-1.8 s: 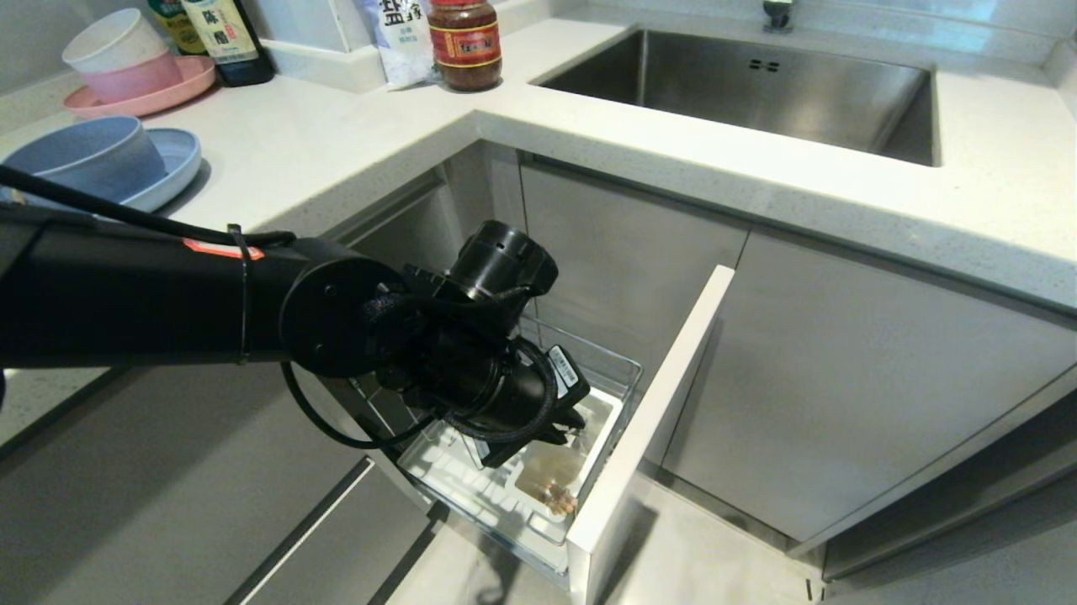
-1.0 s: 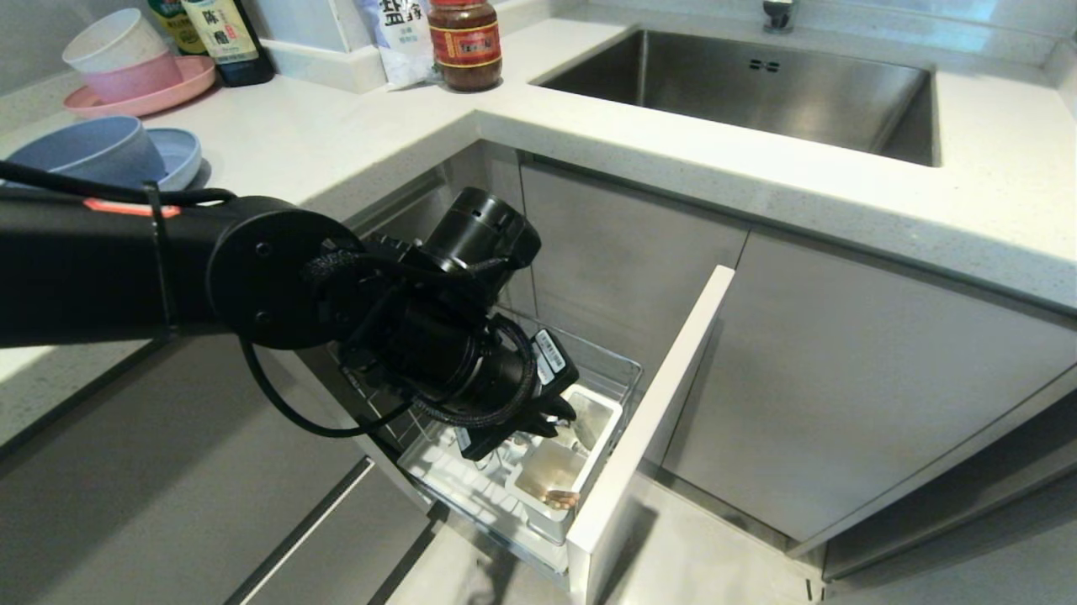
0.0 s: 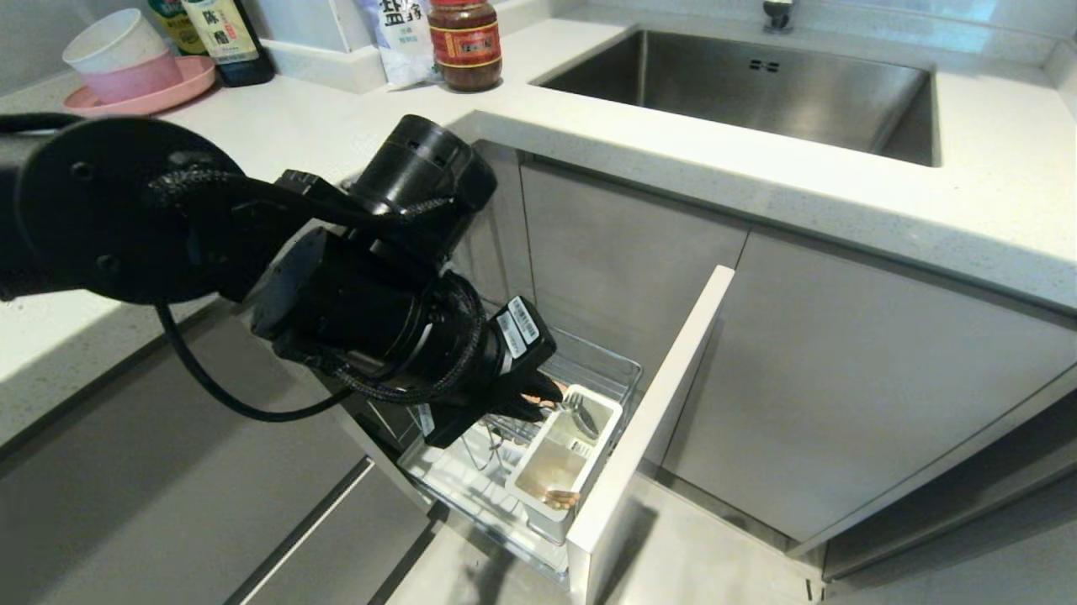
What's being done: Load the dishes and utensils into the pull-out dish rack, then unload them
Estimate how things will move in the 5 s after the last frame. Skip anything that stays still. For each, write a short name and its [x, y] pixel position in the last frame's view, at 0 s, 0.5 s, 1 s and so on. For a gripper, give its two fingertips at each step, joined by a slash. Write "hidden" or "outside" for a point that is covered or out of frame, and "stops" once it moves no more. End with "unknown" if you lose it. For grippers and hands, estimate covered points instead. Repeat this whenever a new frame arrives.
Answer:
metal fork: [557, 403] [546, 378] [492, 304] [435, 227] [324, 138] [200, 47] [140, 31] [96, 34] [118, 67] [140, 89] [151, 101]
metal spoon: [567, 412] [561, 387] [514, 314] [464, 239] [362, 152] [247, 62] [182, 45] [129, 47] [146, 74] [167, 95] [179, 107]
robot's left gripper: [550, 414]/[557, 408] [538, 389]/[546, 383] [498, 340]/[506, 332] [412, 248]/[419, 236] [245, 117]/[248, 100] [105, 35]/[106, 17] [19, 9]/outside [25, 29]/[30, 17] [104, 77]/[109, 68] [139, 108]/[144, 100] [149, 115]/[155, 108]

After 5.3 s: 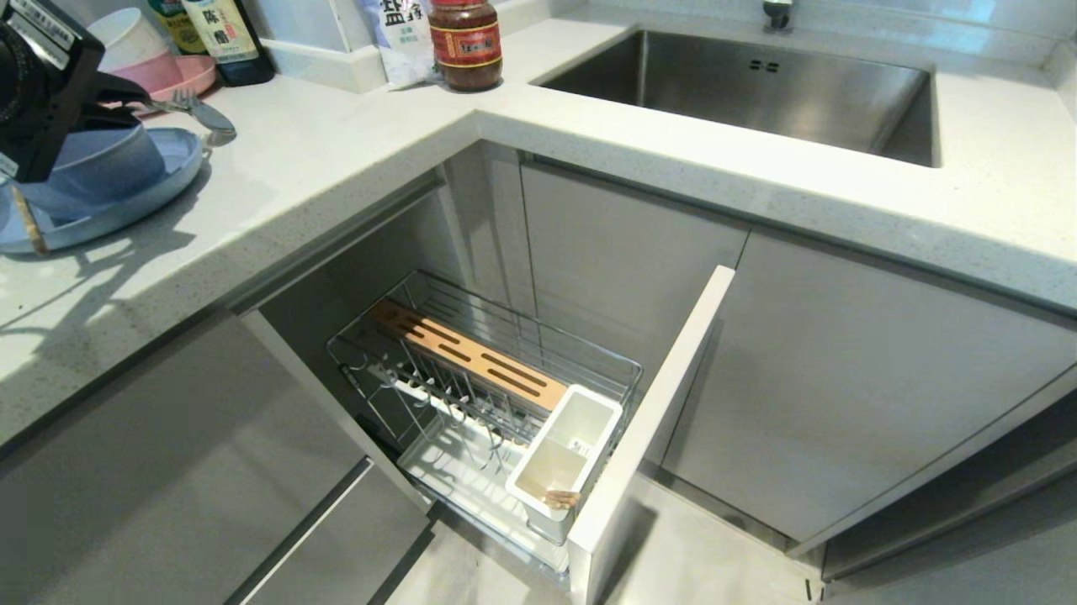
metal fork: [153, 104] [159, 104] [164, 104] [186, 107] [209, 114] [222, 142] [231, 158] [232, 158] [232, 158] [232, 158] hidden
metal spoon: [182, 111] [186, 110] [190, 109] [209, 112] [231, 116] [244, 126] [254, 133] stops
robot's left gripper: [151, 117]/[156, 109] [154, 119]/[159, 112] [158, 119]/[164, 111] [176, 118]/[180, 111] [217, 137]/[221, 131] [225, 148]/[230, 142] [209, 166]/[245, 121] [159, 129]/[198, 69] [156, 56]/[157, 54] [371, 218]/[372, 216] [545, 438]/[547, 437]

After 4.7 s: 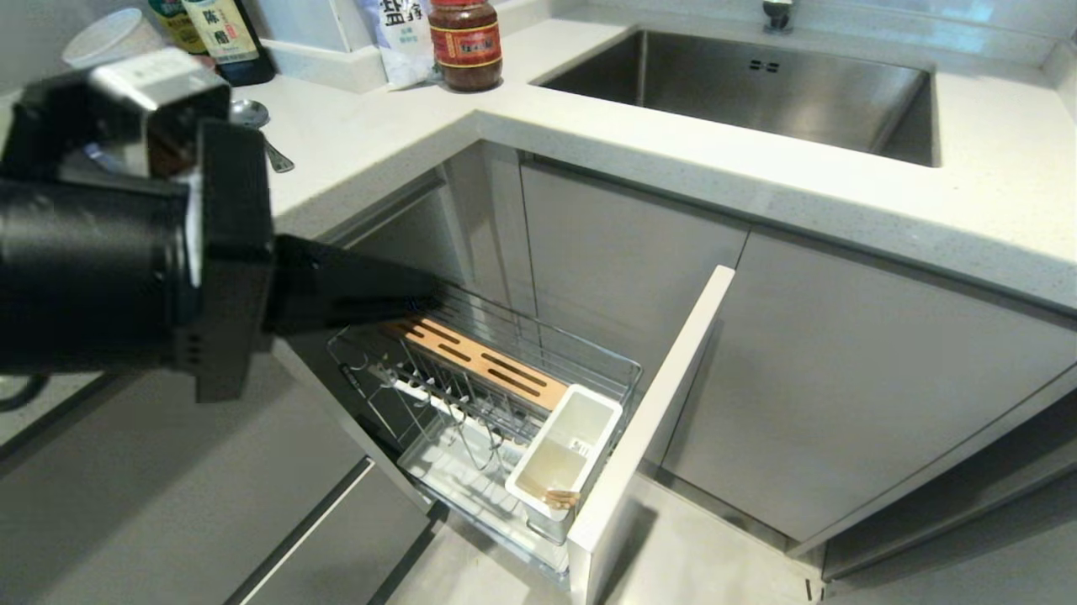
pull-out dish rack drawer: [542, 434] [542, 434] [542, 434] [542, 434] [537, 431] [522, 423] [506, 414] [491, 406] [468, 390] [448, 376] [431, 365]
robot's left gripper: [442, 302]/[443, 301] [577, 482]/[579, 482] [629, 572]/[631, 572] [635, 559]/[637, 558] [619, 532]/[622, 532] [597, 500]/[598, 500] [576, 470]/[578, 470] [542, 433]/[544, 433] [500, 384]/[501, 383] [466, 354]/[467, 354] [434, 326]/[436, 326]

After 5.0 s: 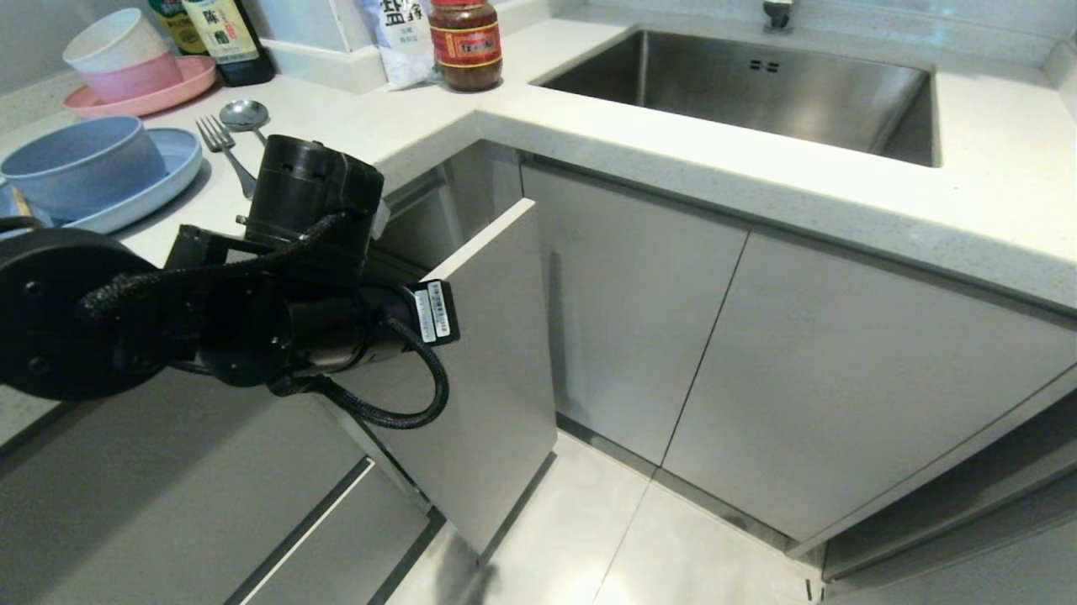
pull-out dish rack drawer: [431, 365] [408, 349] [395, 338] [389, 333] stops
robot's left gripper: [434, 326]/[436, 326] [394, 298]/[395, 297] [374, 287]/[375, 287] [374, 289]/[375, 289] [379, 289]/[381, 289] [304, 216]/[306, 216] [12, 176]/[14, 176] outside outside outside outside

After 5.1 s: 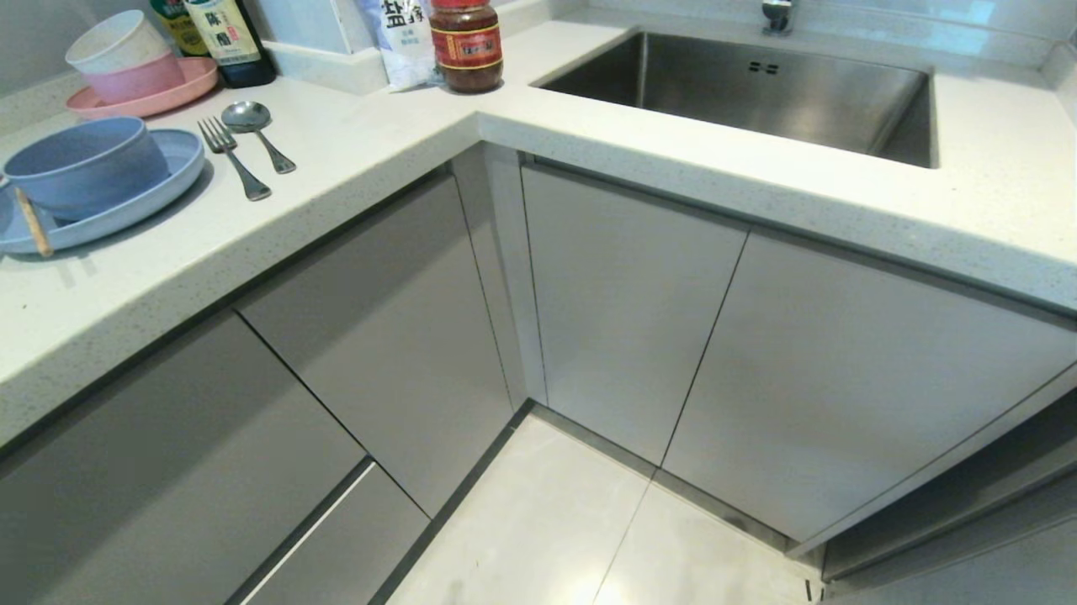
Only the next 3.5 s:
metal fork: [234, 158] [254, 172] [300, 207] [330, 237] [358, 268] [374, 288] stops
metal spoon: [258, 133] [275, 149] [316, 190] [345, 224] [370, 256] [383, 276] stops
pull-out dish rack drawer: [389, 333] [397, 345] [416, 376] [428, 406] [440, 434] [448, 454] stops

